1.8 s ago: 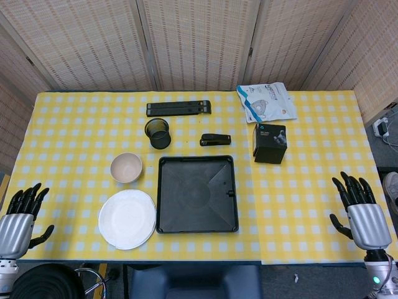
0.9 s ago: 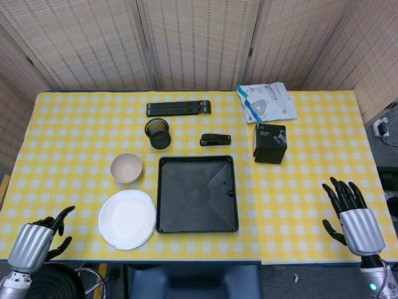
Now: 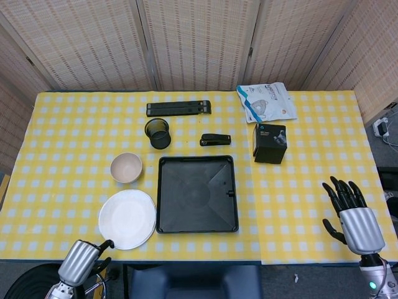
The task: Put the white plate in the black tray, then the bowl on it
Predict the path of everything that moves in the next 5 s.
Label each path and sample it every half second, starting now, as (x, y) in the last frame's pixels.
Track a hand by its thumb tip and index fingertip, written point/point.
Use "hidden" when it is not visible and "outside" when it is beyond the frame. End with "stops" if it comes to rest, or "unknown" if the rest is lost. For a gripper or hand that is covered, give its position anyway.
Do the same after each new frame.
white plate: (127, 219) (127, 219) (127, 219) (127, 219) (127, 216) (125, 211) (117, 205) (110, 200) (109, 202) (133, 200) (164, 195)
left robot hand: (110, 259)/(113, 247) (124, 255)/(127, 244) (129, 252)/(132, 241) (129, 249)/(132, 238) (129, 246)/(131, 236) (124, 238)/(126, 233) (113, 227)/(113, 222) (97, 219)/(98, 215) (93, 223)/(93, 218) (115, 217)/(117, 212) (148, 207)/(149, 202)
right robot hand: (324, 220)/(323, 183) (325, 218)/(325, 182) (327, 217)/(327, 181) (327, 217)/(327, 181) (327, 217)/(327, 181) (326, 218)/(325, 181) (323, 220)/(321, 183) (320, 221)/(317, 184) (317, 223)/(313, 186) (320, 222)/(319, 185) (329, 217)/(330, 179)

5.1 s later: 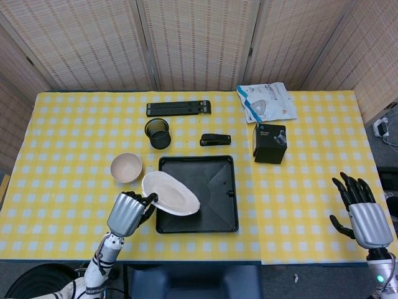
white plate: (170, 194) (185, 187) (198, 190) (203, 194) stops
beige bowl: (126, 168) (126, 168) (126, 168) (126, 168) (126, 168) (126, 168) (126, 168) (126, 167) (128, 167) (140, 169) (161, 175)
left robot hand: (154, 205)/(156, 201) (170, 198)/(173, 194) (183, 203)/(187, 199) (186, 215)/(195, 199) (177, 230)/(193, 199) (146, 196)/(149, 183) (129, 181)/(131, 171) (130, 183)/(131, 173) (130, 184)/(131, 176) (138, 187)/(139, 182) (155, 194)/(156, 191)
right robot hand: (331, 216)/(333, 178) (338, 214)/(341, 176) (341, 214)/(345, 176) (343, 215)/(349, 176) (342, 216)/(348, 178) (336, 218)/(338, 179) (330, 216)/(331, 178) (330, 217)/(332, 179) (329, 217)/(331, 179) (328, 219)/(329, 181) (328, 221)/(329, 183)

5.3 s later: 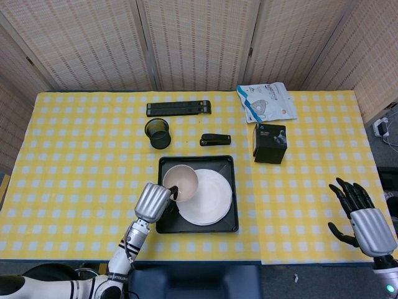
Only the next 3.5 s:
beige bowl: (180, 183) (205, 190) (212, 192) (210, 192) stops
left robot hand: (174, 203)/(175, 199) (197, 208)/(198, 205) (204, 208)/(205, 205) (202, 208)/(203, 205) (199, 207)/(202, 202) (196, 207)/(204, 191) (168, 201)/(177, 173) (132, 192)/(137, 162)
right robot hand: (330, 223)/(330, 185) (334, 224)/(336, 185) (337, 224)/(338, 185) (336, 224)/(337, 185) (335, 224)/(336, 185) (334, 224)/(335, 185) (330, 226)/(330, 187) (325, 227)/(323, 189)

